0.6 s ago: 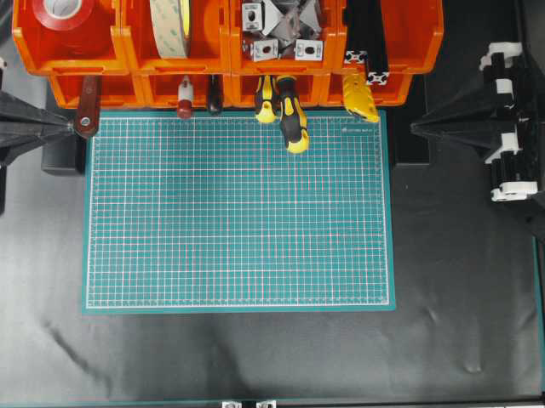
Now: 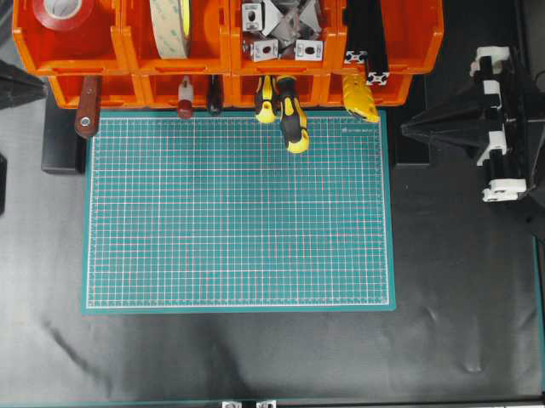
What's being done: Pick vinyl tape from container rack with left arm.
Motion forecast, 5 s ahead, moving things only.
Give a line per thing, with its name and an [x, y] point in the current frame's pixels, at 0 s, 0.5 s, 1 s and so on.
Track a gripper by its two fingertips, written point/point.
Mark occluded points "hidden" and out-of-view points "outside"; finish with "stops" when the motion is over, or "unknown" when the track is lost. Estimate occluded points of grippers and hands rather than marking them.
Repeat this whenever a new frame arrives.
red vinyl tape roll: [88, 35] [86, 34] [84, 34] [83, 33] [83, 32] [84, 36] [86, 41] [107, 81] [199, 249] [215, 235] [215, 235]
robot's left gripper: [48, 84]/[48, 92] [54, 37]/[54, 46] outside/[74, 74] outside/[76, 69] outside/[81, 66] [79, 19]/[82, 56] outside/[83, 24] [101, 116]/[96, 144] [200, 262]/[192, 284] [221, 251]/[216, 269] [230, 230]/[218, 278]
robot's right gripper: [407, 131]/[406, 121] [408, 140]/[407, 130] [408, 141]/[406, 131] [408, 142]/[406, 131] [408, 142]/[406, 132] [407, 144]/[406, 134] [407, 145]/[406, 135] [407, 145]/[406, 135] [413, 142]/[411, 132] [419, 140]/[417, 130] [420, 140]/[419, 130]

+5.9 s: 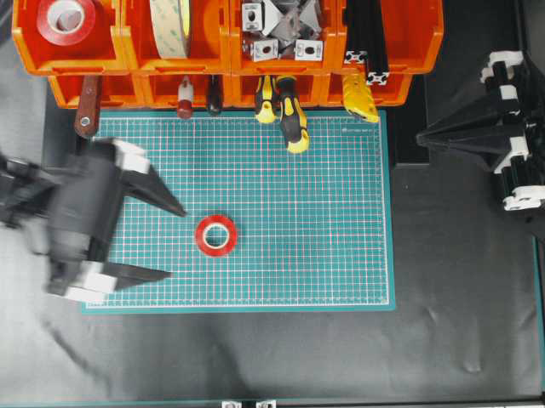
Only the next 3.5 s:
robot's left gripper: [183, 208]/[165, 278] [79, 175]/[50, 252] [23, 137]/outside [19, 132]/outside [21, 132]/outside [18, 128]/outside [21, 130]/outside [21, 130]/outside
robot's right gripper: [424, 141]/[422, 131] [425, 143]/[423, 132] [438, 143]/[435, 132] [440, 149]/[437, 138] [446, 154]/[443, 143] [452, 152]/[449, 141] [453, 153]/[450, 142] [440, 161]/[437, 150]

